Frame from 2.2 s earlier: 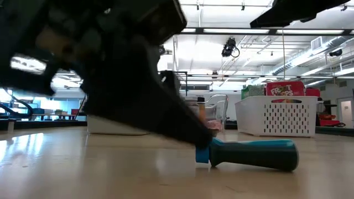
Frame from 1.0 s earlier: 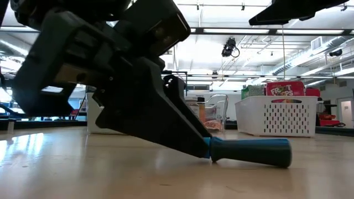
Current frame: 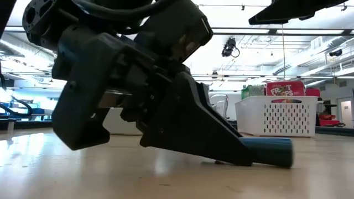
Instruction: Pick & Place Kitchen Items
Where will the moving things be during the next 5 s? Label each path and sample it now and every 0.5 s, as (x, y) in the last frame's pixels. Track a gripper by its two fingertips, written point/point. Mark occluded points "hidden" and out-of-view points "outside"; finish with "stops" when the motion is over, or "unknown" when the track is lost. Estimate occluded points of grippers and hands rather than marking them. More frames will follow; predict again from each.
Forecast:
robot's left gripper: (238, 166)/(238, 172) (185, 83)/(186, 85) (131, 66)/(133, 66) (127, 101)/(130, 102) (130, 99)/(135, 100) (141, 92)/(145, 93) (142, 91)/(146, 92) (142, 91)/(146, 92) (142, 92)/(146, 92) (146, 88)/(149, 89) (146, 88)/(150, 89)
robot's right gripper: (257, 17)/(250, 21) (257, 17)/(250, 21) (258, 11)/(250, 17) (258, 10)/(250, 17) (260, 8)/(251, 17) (282, 23)/(263, 35) (328, 60)/(296, 73) outside outside outside outside

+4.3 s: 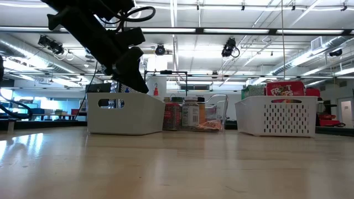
slim gray utensil: hidden hidden hidden hidden hidden hidden hidden (249, 80) (233, 75) (205, 66) (178, 57)
robot's left gripper: (143, 91)/(147, 92) (146, 88)/(150, 89) (146, 88)/(150, 89) (154, 82)/(157, 82) (155, 83)/(158, 83) (155, 83)/(158, 83) (155, 83)/(158, 83) (160, 78)/(163, 76) (175, 59)/(175, 55) (173, 60)/(173, 56) (174, 56)/(176, 52)
robot's right gripper: outside outside outside outside outside outside outside (336, 118)/(328, 116) (204, 77)/(205, 76) (180, 62)/(179, 62) (177, 63)/(177, 64)

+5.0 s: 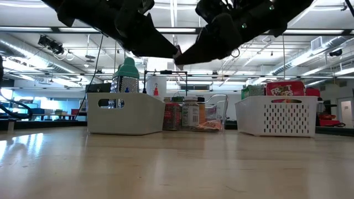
slim gray utensil: (178, 57) (176, 55) (175, 52) (169, 59) (156, 79) hidden hidden hidden hidden hidden hidden
robot's left gripper: (174, 56)/(176, 52) (181, 42)/(181, 38) (181, 42)/(181, 39) (179, 46)/(179, 44) (160, 67)/(162, 68) (139, 97)/(142, 98) (150, 88)/(154, 89) (164, 71)/(167, 73) (175, 49)/(179, 51) (172, 44)/(176, 45) (171, 45)/(176, 47)
robot's right gripper: (177, 63)/(177, 64) (173, 54)/(173, 56) (174, 53)/(173, 56) (174, 56)/(175, 61) (186, 76)/(186, 80) (189, 71)/(186, 77) (205, 62)/(195, 70) (254, 51)/(230, 66) outside/(349, 105) outside outside

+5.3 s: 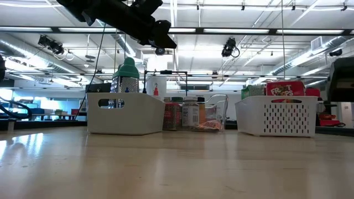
small off-white item: hidden (319, 109) (209, 53) (166, 54) hidden hidden hidden hidden hidden hidden hidden
robot's left gripper: (171, 45)/(176, 47) (171, 46)/(176, 47) (148, 15)/(154, 15) (144, 3)/(149, 3) (137, 7)/(142, 8) outside outside (110, 10)/(103, 4) (93, 20)/(86, 14) (96, 37)/(92, 33) (94, 34)/(89, 29)
robot's right gripper: outside outside/(332, 114) (188, 35)/(191, 40) (146, 53)/(149, 56) (128, 70)/(136, 72) (165, 52)/(171, 53) (251, 2)/(249, 10) (273, 3)/(268, 10) (294, 13)/(286, 19) (302, 27)/(293, 31) (289, 38)/(288, 38)

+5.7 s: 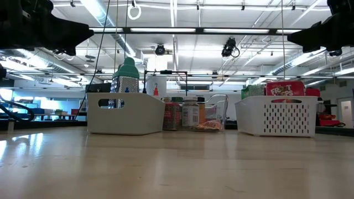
robot's right gripper: (290, 37)/(287, 38) (290, 34)/(287, 36) (290, 34)/(287, 35) (309, 17)/(303, 20) (304, 36)/(299, 38) (307, 36)/(301, 38) stops

